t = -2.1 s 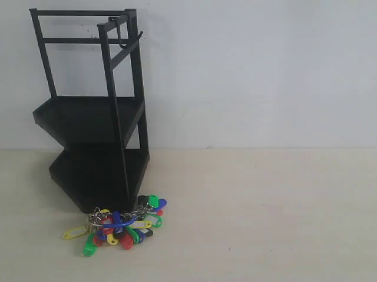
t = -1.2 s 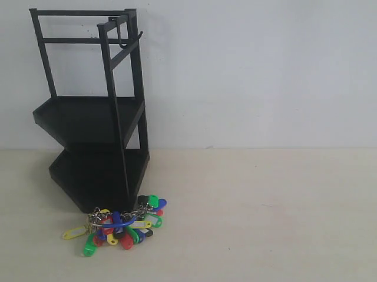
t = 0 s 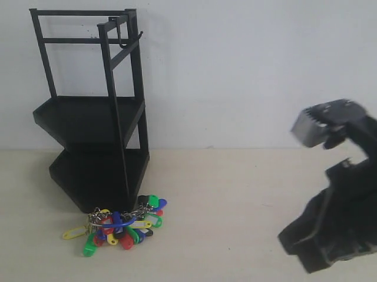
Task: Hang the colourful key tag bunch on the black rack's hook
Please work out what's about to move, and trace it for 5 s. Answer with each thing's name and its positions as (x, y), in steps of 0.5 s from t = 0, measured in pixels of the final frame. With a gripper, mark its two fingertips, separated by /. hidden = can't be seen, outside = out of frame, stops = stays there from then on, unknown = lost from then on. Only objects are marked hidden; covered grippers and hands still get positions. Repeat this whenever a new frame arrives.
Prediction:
colourful key tag bunch: (119, 225) (119, 225) (119, 225) (119, 225) (119, 225) (119, 226) (118, 226) (114, 230) (107, 238) (143, 208) (247, 192)
robot's right gripper: (271, 239)/(272, 239) (154, 236)/(173, 218) (105, 236)/(131, 210) (100, 242)/(121, 212) (107, 240)/(125, 209) (93, 250)/(110, 220) (94, 245)/(108, 222) (99, 238)/(101, 235) (79, 214)/(81, 211) (112, 172)/(114, 170) (234, 149)/(236, 146)

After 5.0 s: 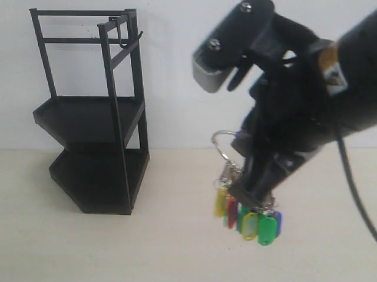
colourful key tag bunch: (247, 192) (251, 183) (263, 176) (265, 172) (266, 169) (264, 164) (247, 159) (235, 157) (230, 146) (197, 122) (164, 89)
robot's right gripper: (234, 149)/(236, 146) (238, 136)/(240, 134) (236, 142)/(239, 140) (243, 142)/(245, 140) (248, 129)/(250, 127) (238, 121)/(241, 119) (234, 114)/(236, 112) (231, 100)/(233, 99) (232, 97)/(234, 95) (194, 69)/(197, 68) (154, 42)/(156, 41)

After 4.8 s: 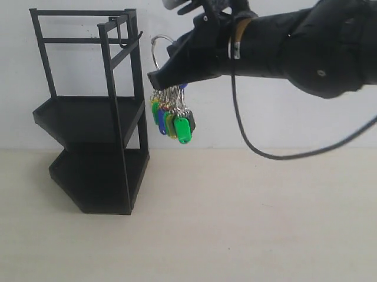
colourful key tag bunch: (173, 95) (152, 79) (145, 89) (136, 95) (132, 96) stops
robot's right gripper: (165, 46)/(167, 46) (144, 35)/(146, 35) (136, 48)/(138, 47) (120, 53)/(138, 46) (124, 63)/(148, 54) (137, 72)/(162, 63) (202, 120)/(210, 117) (272, 233)/(273, 233) (282, 239)/(282, 239) (334, 223)/(334, 223) outside

